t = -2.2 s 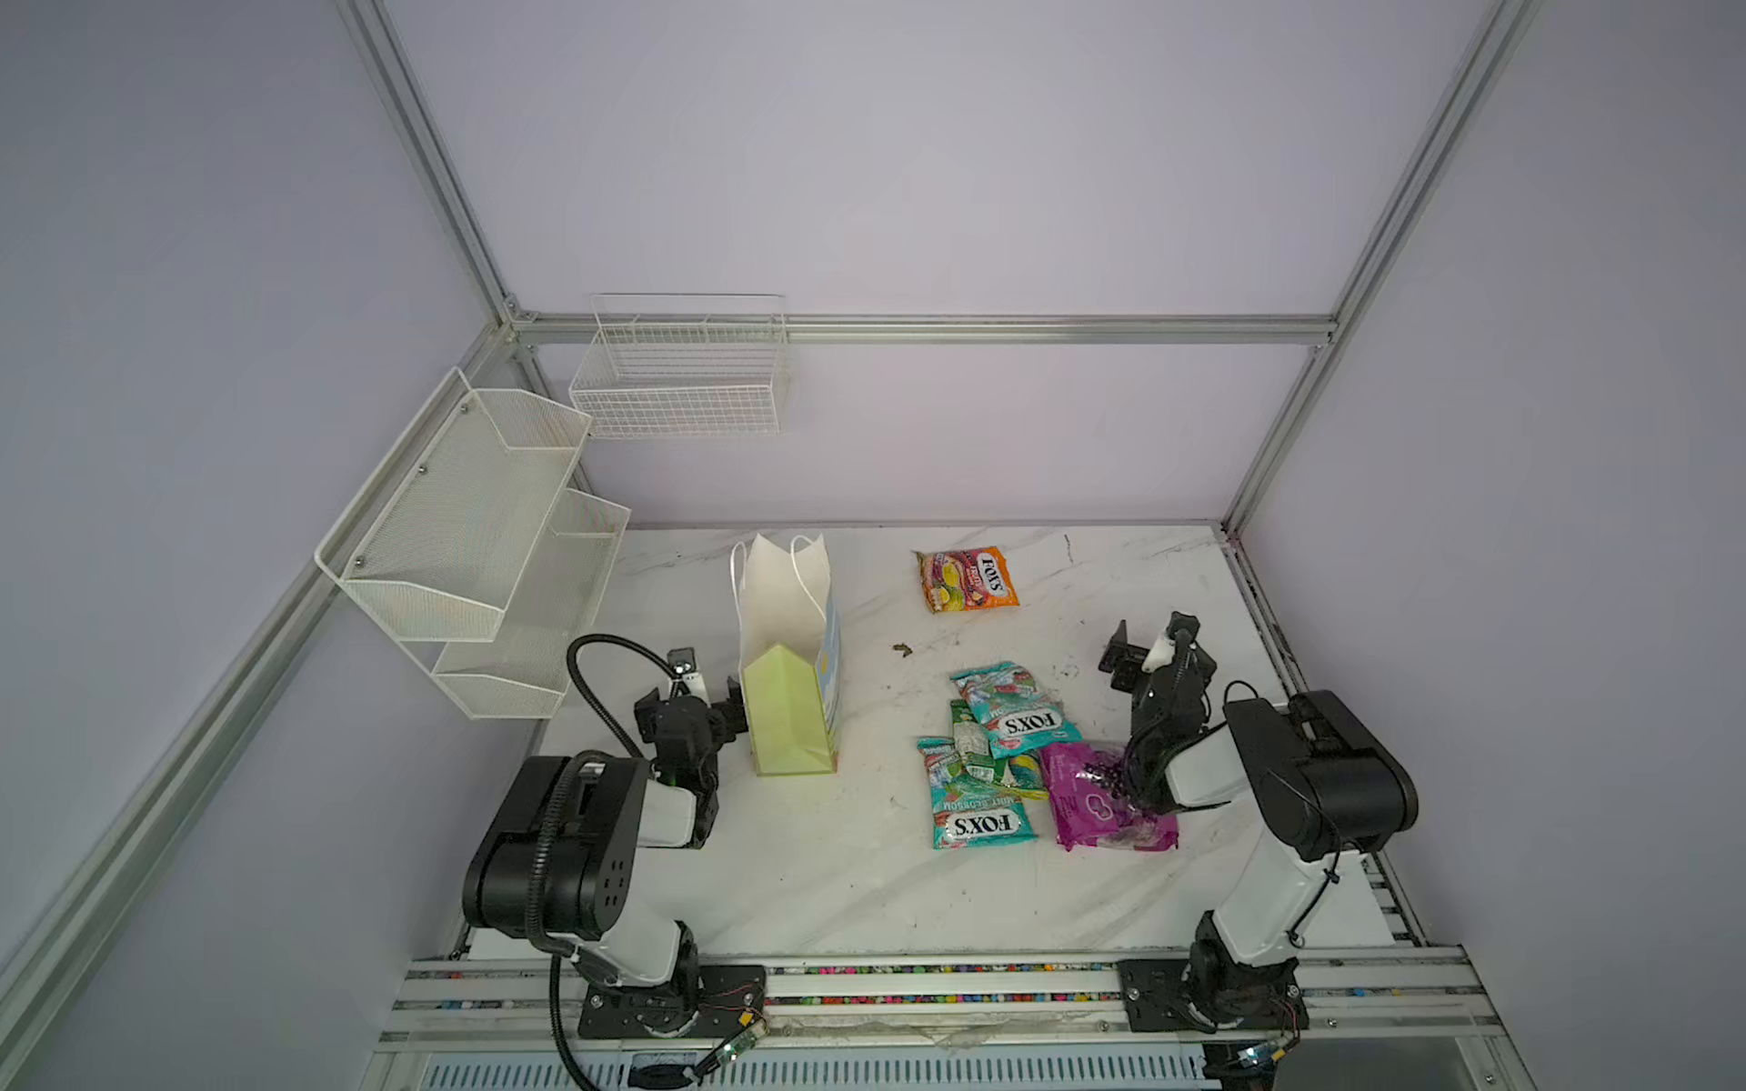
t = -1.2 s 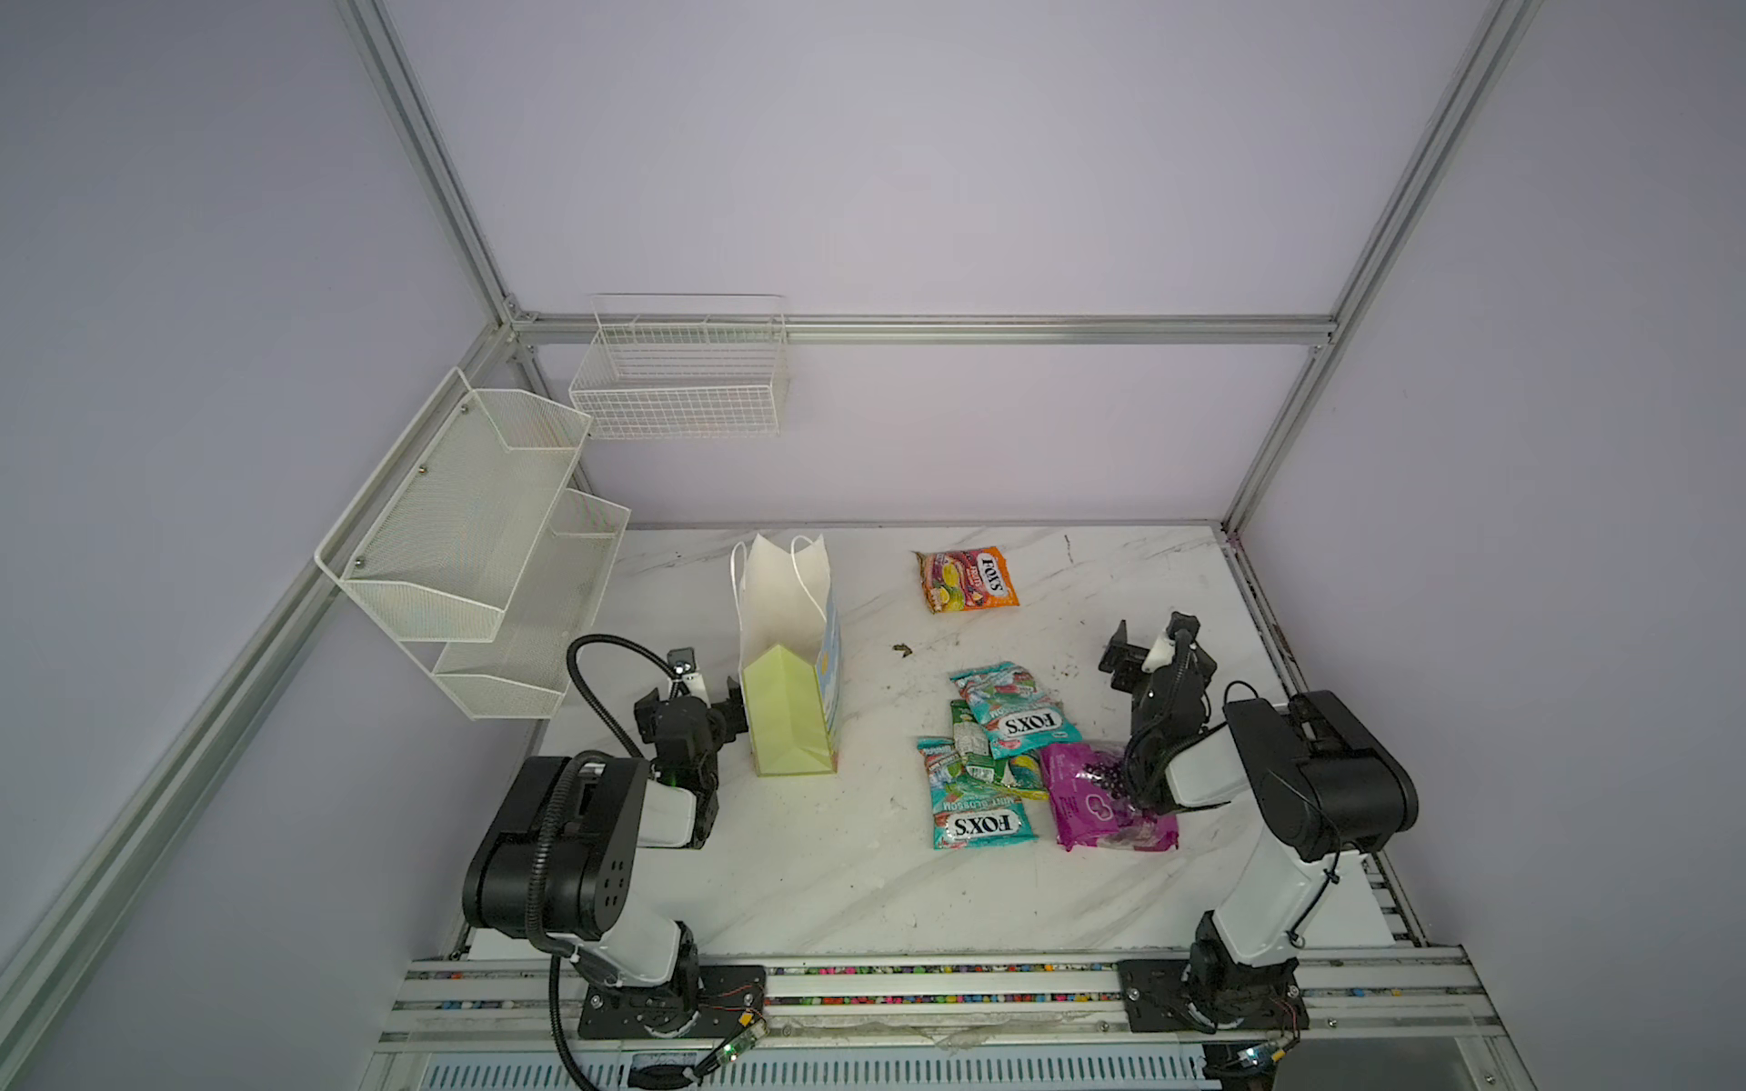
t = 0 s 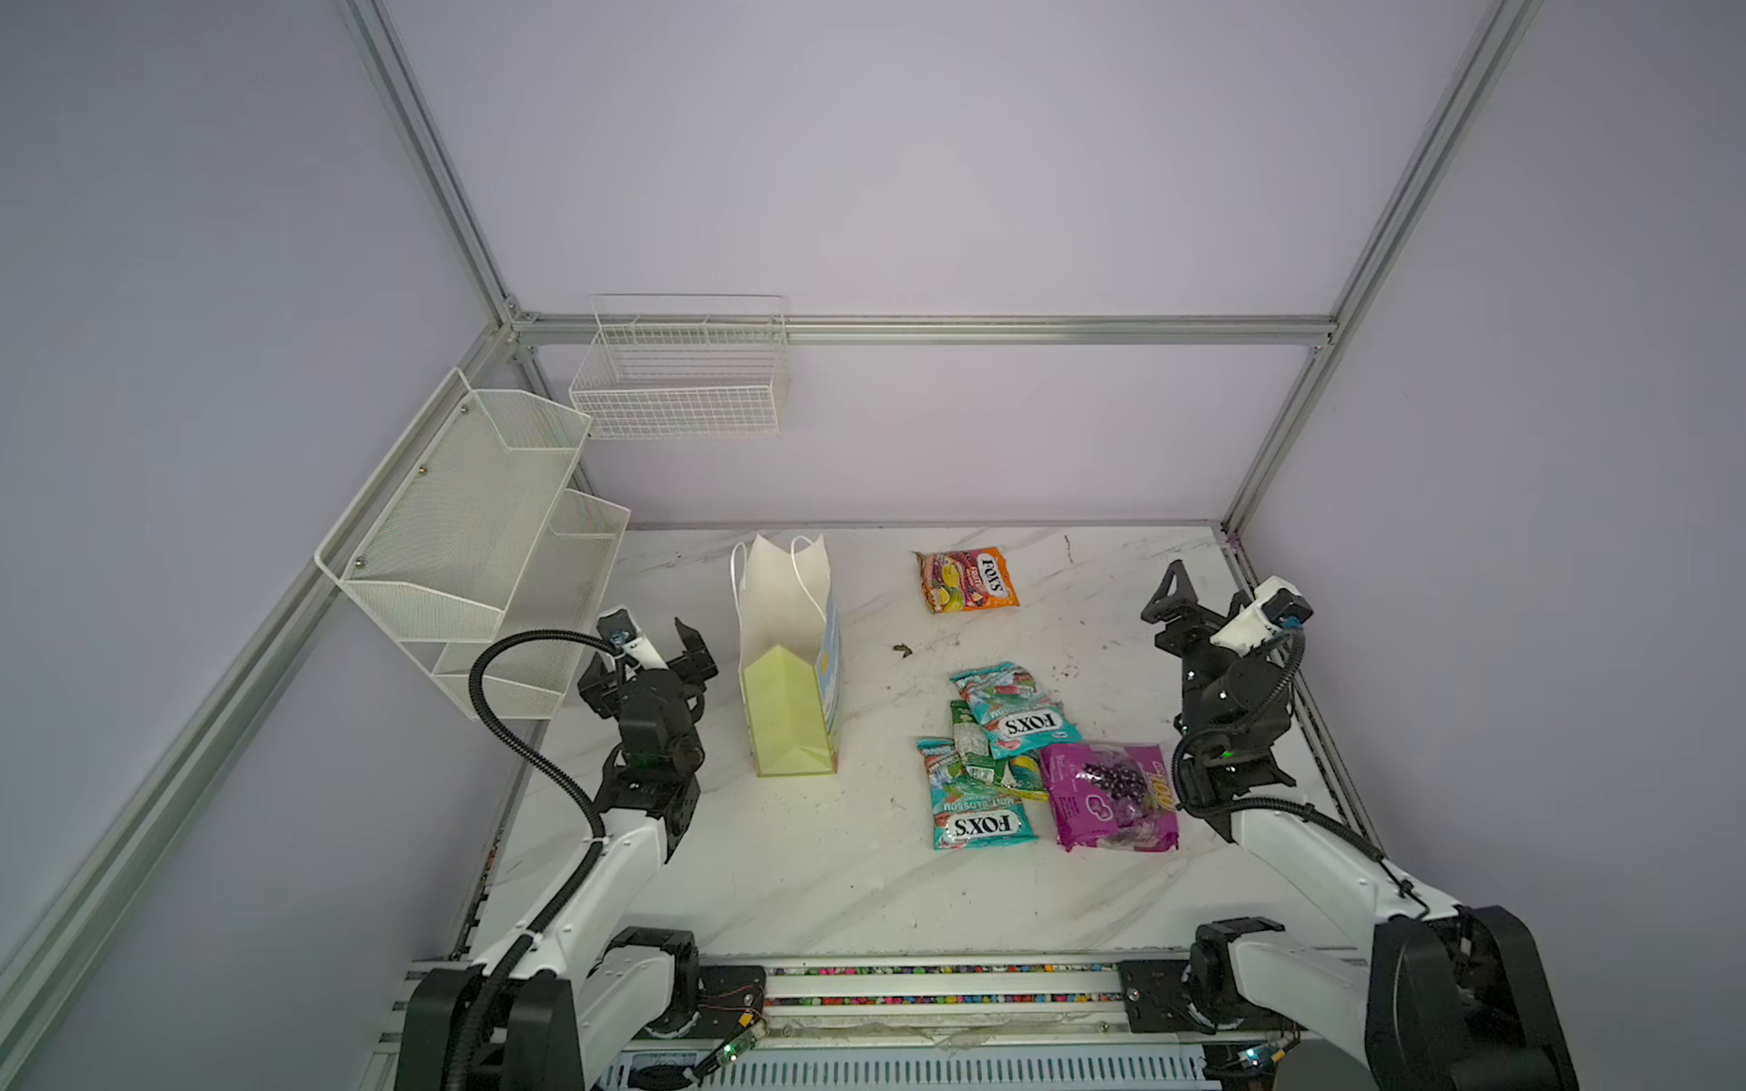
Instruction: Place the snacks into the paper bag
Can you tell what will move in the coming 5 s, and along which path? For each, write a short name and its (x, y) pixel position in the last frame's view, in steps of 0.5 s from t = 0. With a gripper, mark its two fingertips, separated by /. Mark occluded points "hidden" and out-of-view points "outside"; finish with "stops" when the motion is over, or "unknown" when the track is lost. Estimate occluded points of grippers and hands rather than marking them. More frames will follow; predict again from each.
white and green paper bag: (788, 657) (788, 657) (788, 657) (784, 632) (781, 609) (799, 634) (798, 638) (795, 641) (793, 646) stops
robot's left gripper: (602, 652)/(676, 622) (643, 578)/(724, 559) (699, 592)/(773, 579) (733, 609)/(753, 607) (729, 568)/(732, 568) (772, 609)/(775, 610) (771, 625)/(774, 626) stops
robot's right gripper: (1173, 564)/(1233, 592) (1107, 579)/(1160, 594) (1107, 591)/(1161, 602) (1115, 593)/(1169, 606) (1118, 615)/(1177, 645) (1052, 647)/(1117, 661) (1104, 726)/(1175, 758) (1085, 774)/(1150, 815) (1092, 783)/(1137, 831) (1122, 737)/(1184, 791) (1124, 767)/(1192, 812)

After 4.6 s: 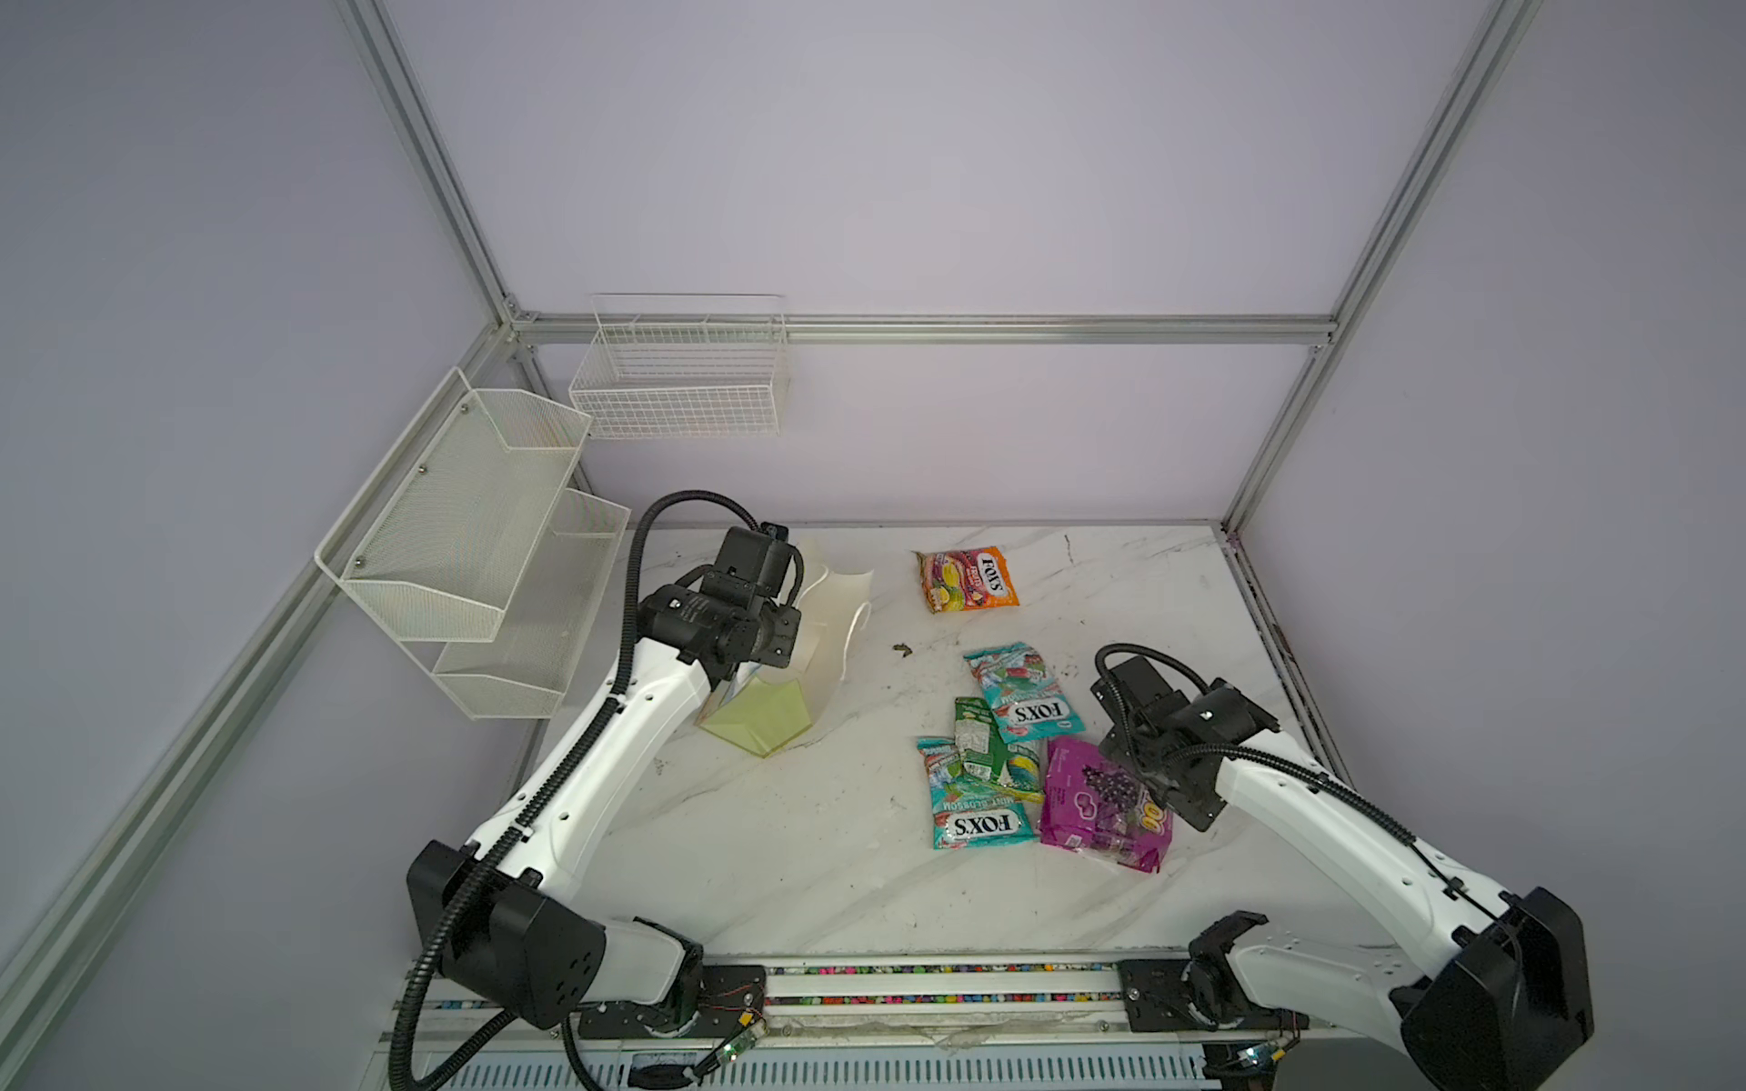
white and green paper bag: (788, 655) (786, 655) (777, 655) (777, 655) (788, 663) (800, 673) (814, 685) (835, 698) (855, 712) stops
purple snack bag: (1105, 805) (1105, 805) (1094, 791) (1074, 775) (1003, 706) (920, 625) (858, 563) (876, 580) (894, 597) (904, 613) (904, 642)
robot's left gripper: (760, 626)/(763, 626) (758, 625)/(761, 626) (748, 625)/(751, 626) (746, 625)/(749, 625) (758, 629)/(762, 629) (781, 639)/(784, 640) (802, 649)/(805, 649) (831, 664)/(835, 665) (857, 675)/(863, 677) (867, 668)/(875, 670) (867, 666)/(875, 667)
robot's right gripper: (1131, 749)/(1196, 800) (1110, 766)/(1175, 809) (1085, 753)/(1120, 780) (1077, 738)/(1087, 746) (1098, 675)/(1105, 679) (1001, 515)/(1003, 516) (866, 533)/(866, 532) (898, 550)/(899, 547) (923, 578)/(925, 574) (916, 596)/(918, 591) (914, 650)/(917, 645)

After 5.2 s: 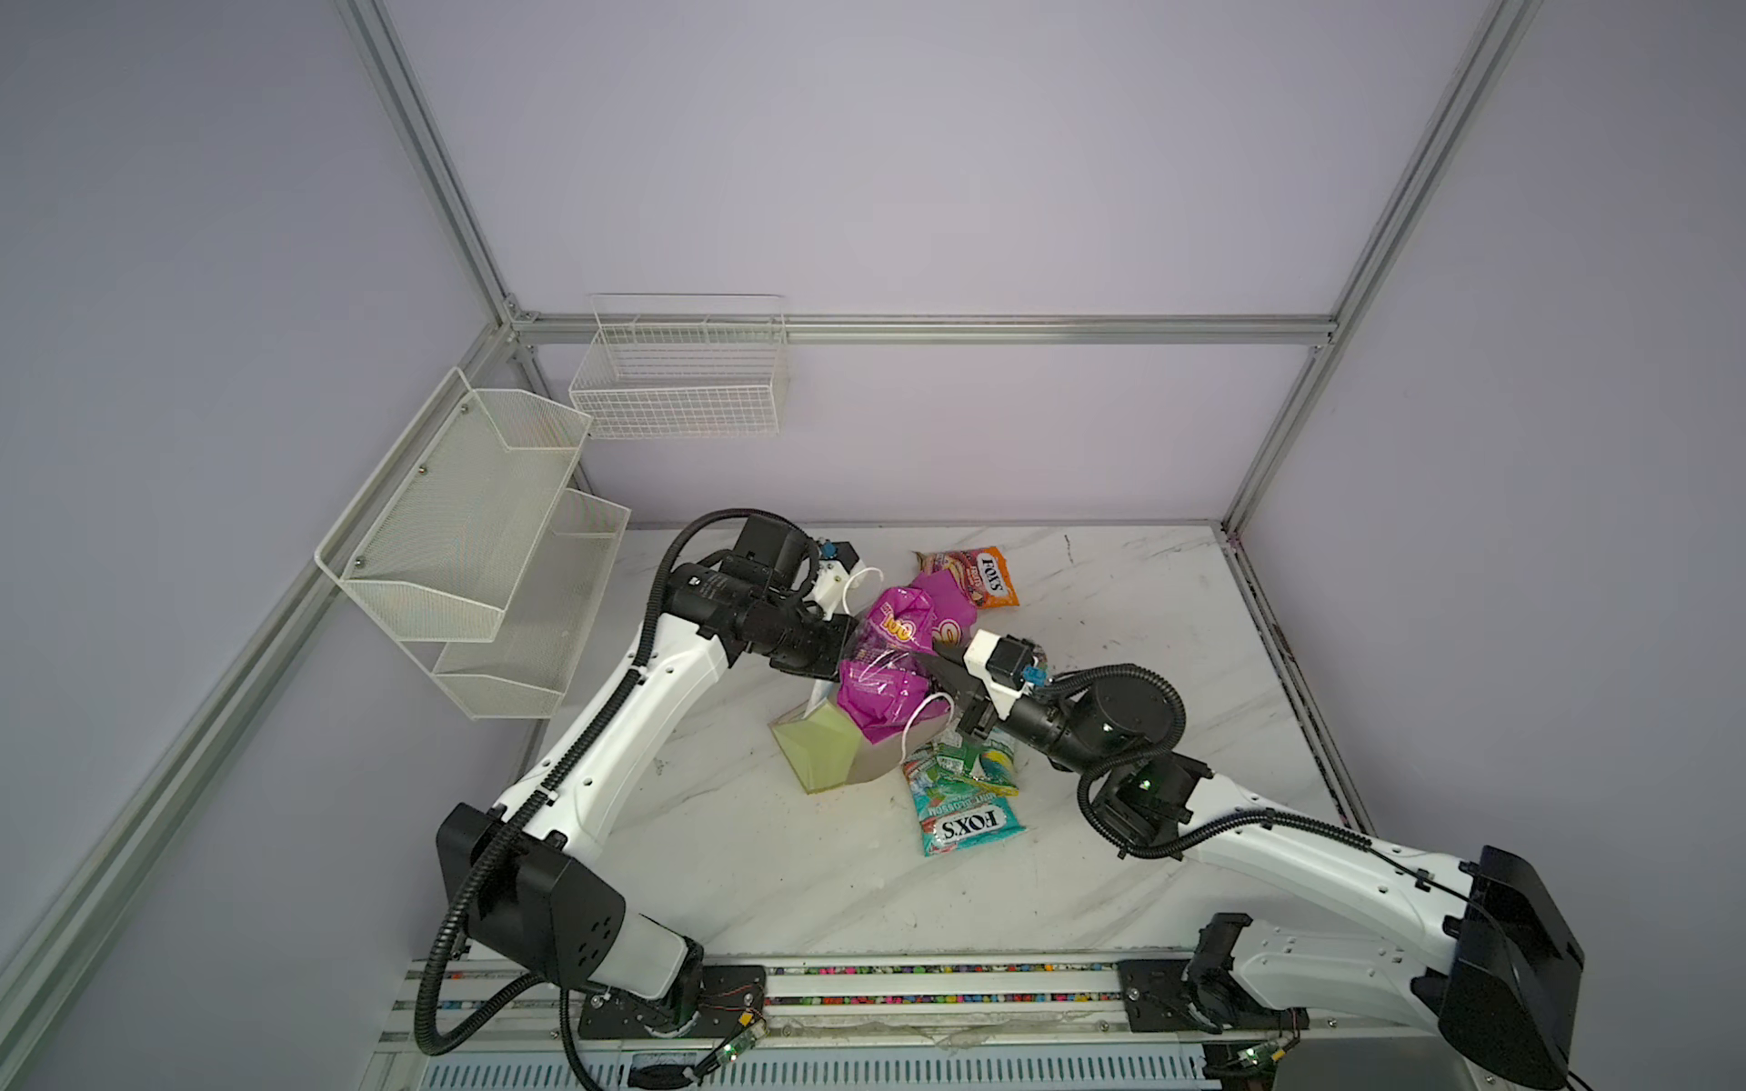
white and green paper bag: (862, 709) (864, 705) (863, 704) (859, 704) (854, 701) (838, 687) (824, 687) stops
purple snack bag: (903, 655) (899, 660) (890, 680) (878, 709) (857, 720) (824, 709) (816, 709) stops
robot's left gripper: (868, 665)/(876, 666) (859, 659)/(867, 660) (860, 654)/(867, 655) (852, 655)/(860, 655) (827, 647)/(834, 647) (796, 642)/(803, 639) (777, 639)/(783, 636) (768, 648)/(775, 646) stops
robot's right gripper: (910, 652)/(913, 647) (892, 662)/(895, 657) (892, 683)/(895, 678) (880, 689)/(901, 648) (908, 630)/(950, 582) (987, 543)/(1065, 528) (998, 615)/(1054, 628) (1002, 676)/(1055, 700) (1006, 721)/(1050, 746) (992, 735)/(1031, 763) (964, 749)/(995, 770)

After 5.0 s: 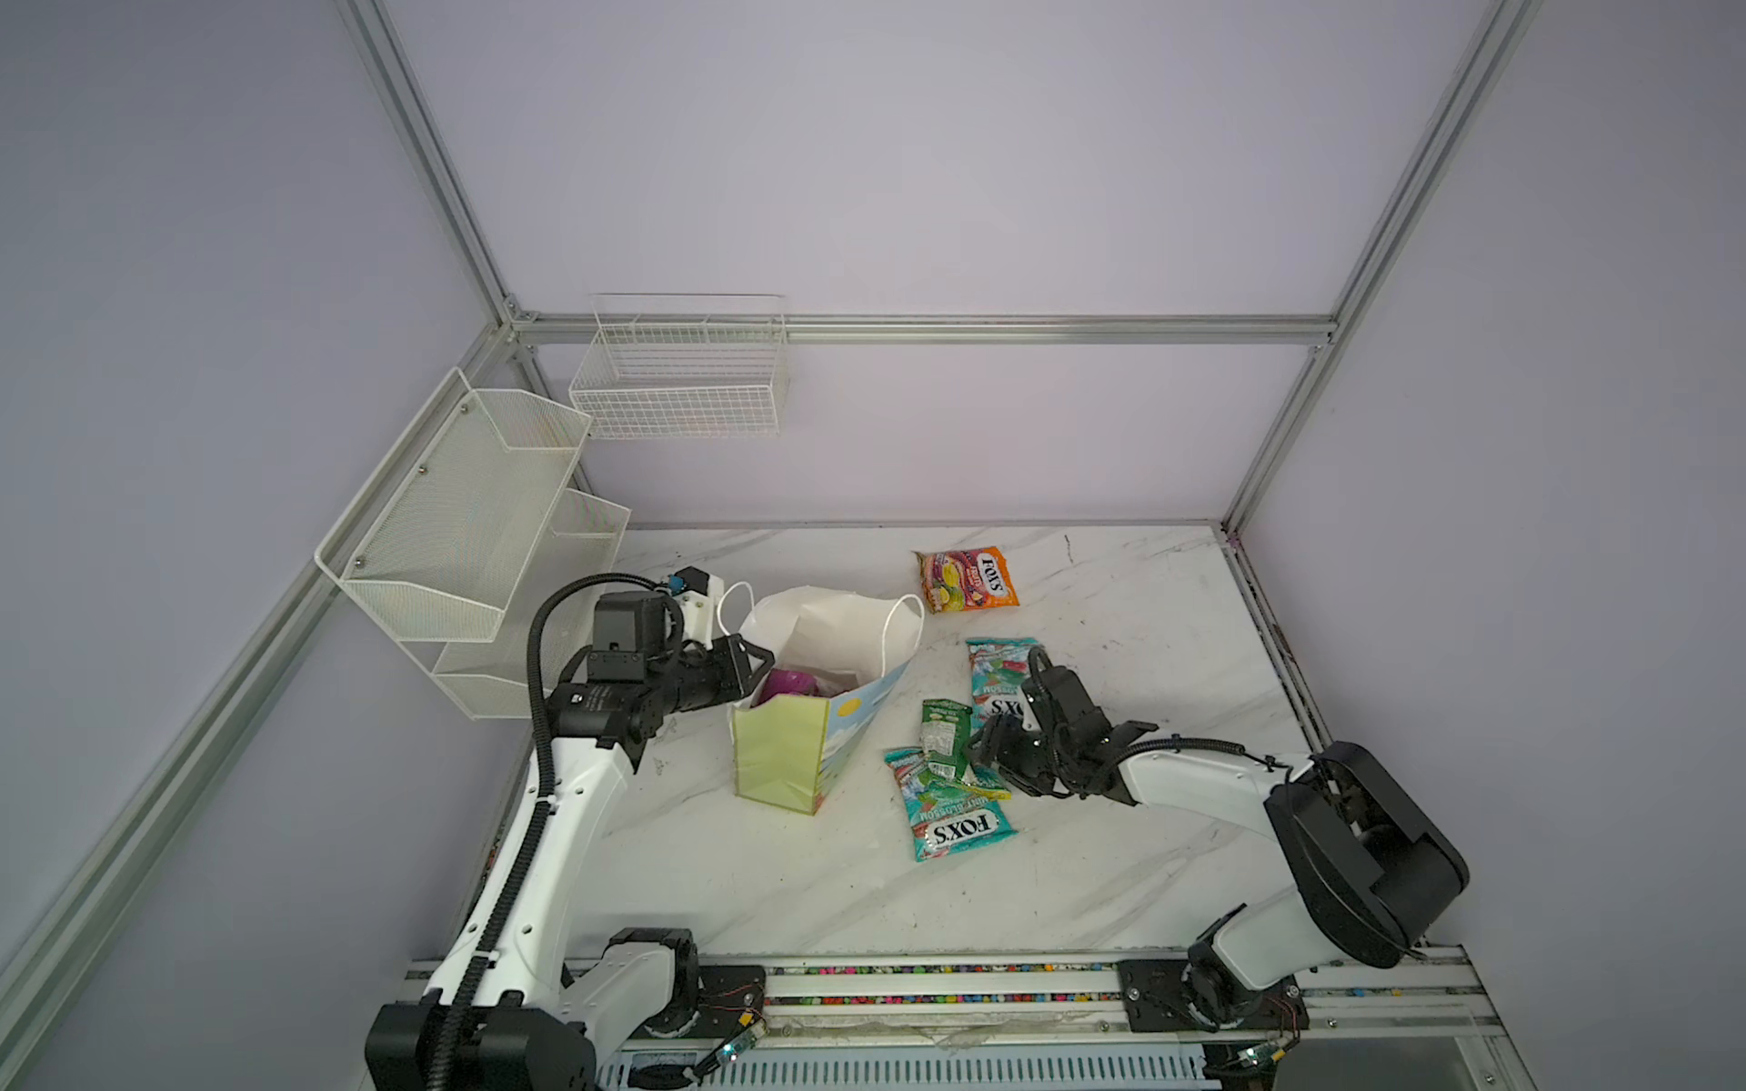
green snack bag: (963, 750) (963, 742) (988, 660) (1029, 547) (923, 522) (856, 552) (839, 564) (835, 602) (844, 638) (851, 665) (851, 669)
robot's right gripper: (964, 749)/(993, 769) (975, 739)/(986, 746) (994, 667)/(1005, 672) (1046, 561)/(1058, 564) (947, 513)/(961, 513) (866, 560)/(880, 556) (854, 561)/(869, 556) (851, 601)/(866, 594) (844, 625)/(858, 617) (832, 629)/(867, 610) (849, 585)/(897, 565)

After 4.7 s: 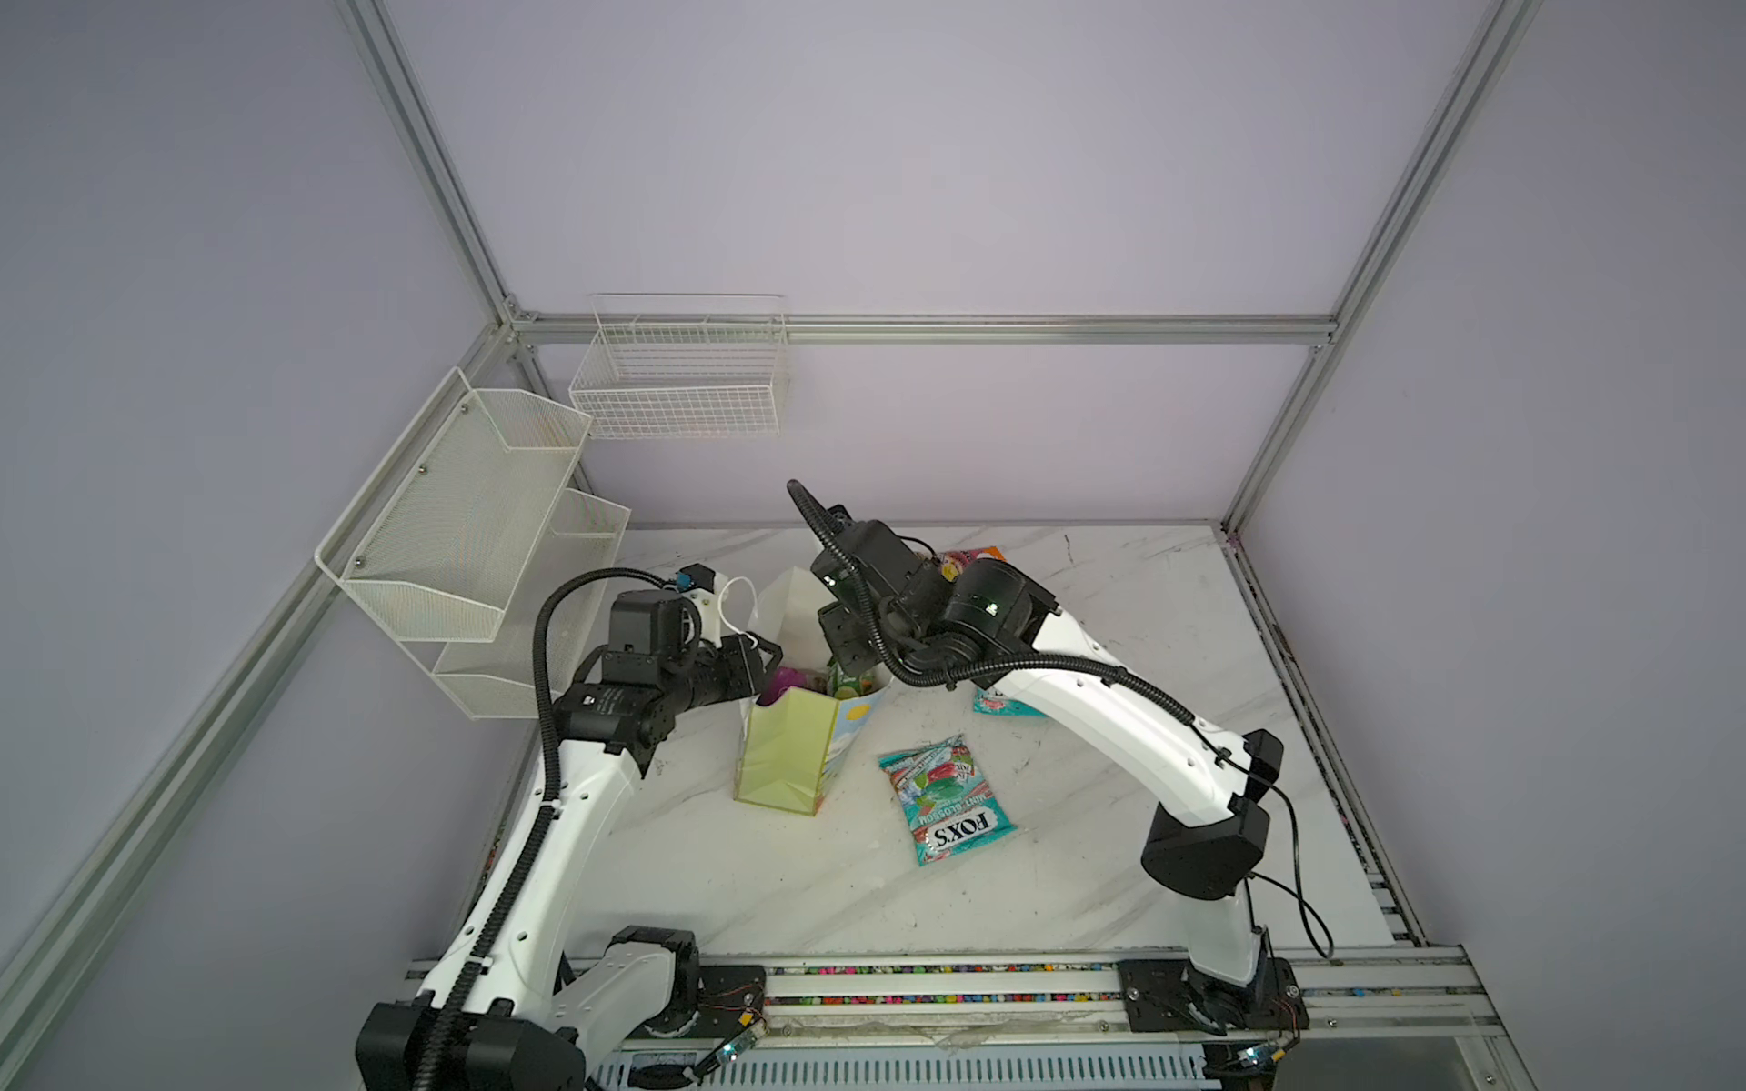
white and green paper bag: (816, 690) (816, 690) (816, 690) (816, 690) (816, 690) (813, 690) (807, 690) (801, 690) (798, 692) (788, 693) (777, 693)
teal Fox's candy bag: (947, 799) (947, 799) (947, 799) (947, 799) (947, 799) (947, 799) (945, 799) (950, 789) (961, 712) (968, 597) (941, 509)
robot's left gripper: (757, 658)/(781, 652) (753, 657)/(779, 652) (752, 657)/(779, 651) (750, 657)/(779, 651) (744, 657)/(778, 650) (735, 658)/(772, 650) (726, 660)/(763, 651) (721, 659)/(759, 649) (719, 658)/(758, 649) (718, 656)/(757, 647) (706, 654)/(748, 644)
robot's right gripper: (829, 626)/(865, 606) (897, 549)/(967, 531) (1005, 566)/(1075, 561) (979, 689)/(1036, 677) (948, 755)/(1000, 743) (949, 784)/(999, 771) (946, 788)/(984, 779) (958, 778)/(965, 777) (976, 696)/(982, 695) (1016, 589)/(1023, 588) (966, 497)/(974, 496)

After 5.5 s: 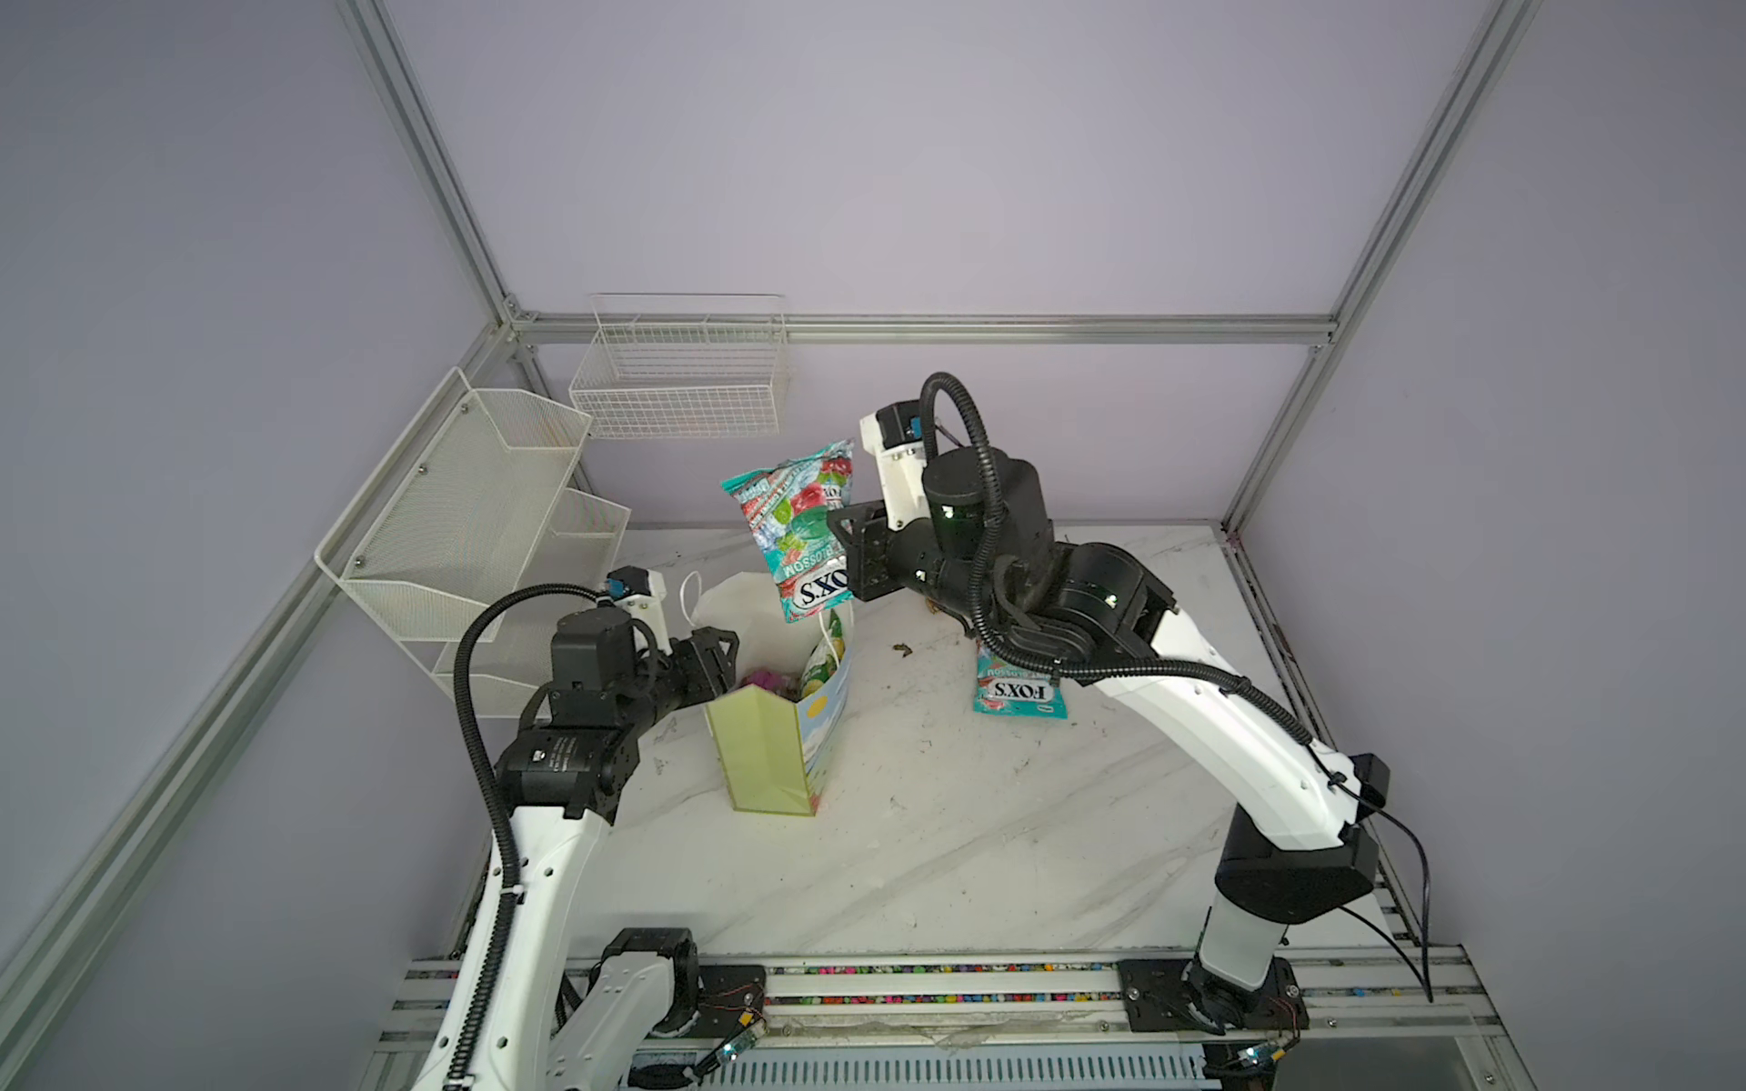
teal Fox's candy bag: (802, 529) (777, 572) (771, 621) hidden hidden (791, 679) (790, 679) (788, 679) (793, 681) (802, 682) (808, 682)
robot's left gripper: (692, 651)/(736, 638) (684, 649)/(728, 634) (682, 646)/(726, 630) (683, 646)/(726, 630) (683, 644)/(726, 629) (684, 645)/(727, 629) (658, 616)/(707, 601) (647, 609)/(696, 591) (677, 591)/(679, 591) (701, 587)/(703, 586) (712, 588)/(714, 588)
robot's right gripper: (830, 518)/(838, 515) (788, 566)/(796, 563) (785, 604)/(793, 600) (781, 620)/(788, 615) (767, 625)/(804, 604) (777, 598)/(820, 576) (884, 544)/(943, 532) (1020, 552)/(1077, 558) (1054, 620)/(1105, 635) (1032, 655)/(1079, 669) (1025, 664)/(1066, 677)

